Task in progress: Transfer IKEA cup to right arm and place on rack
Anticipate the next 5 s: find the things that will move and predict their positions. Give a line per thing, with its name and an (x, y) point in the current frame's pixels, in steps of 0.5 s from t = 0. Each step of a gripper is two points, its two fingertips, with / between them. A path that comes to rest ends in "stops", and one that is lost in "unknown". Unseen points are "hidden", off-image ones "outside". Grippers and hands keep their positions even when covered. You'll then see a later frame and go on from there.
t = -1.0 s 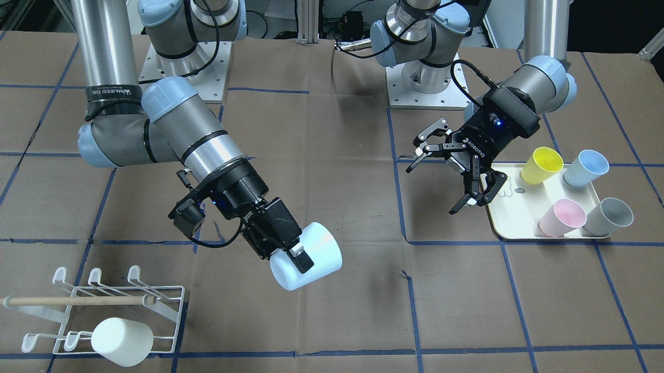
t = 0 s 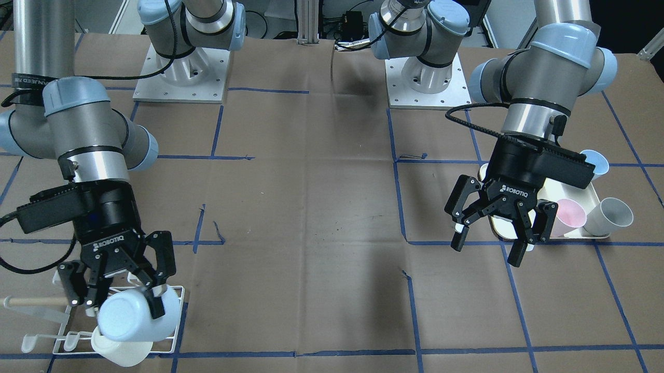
pale blue cup: (138, 315) (34, 335) (12, 340) (2, 343) (11, 339) (20, 336) (33, 340) (47, 345) stops
robot's left gripper: (510, 265)/(458, 250) (507, 215)/(457, 212) (502, 143)/(453, 142) (485, 140)/(438, 141) (478, 146)/(432, 148) (479, 148)/(433, 150) stops
robot's right gripper: (162, 314)/(117, 329) (45, 346)/outside outside outside (1, 359)/outside (23, 349)/outside (28, 344)/outside (5, 345)/outside outside (84, 278)/(18, 278) (157, 198)/(101, 202)

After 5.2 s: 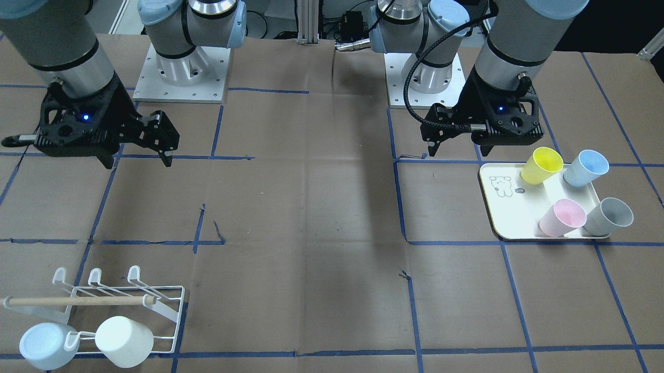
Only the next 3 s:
robot's right gripper: (168, 165)/(114, 167) (185, 104)/(133, 104) (190, 89)/(140, 89) (187, 103)/(134, 104) (189, 107)/(135, 109) stops

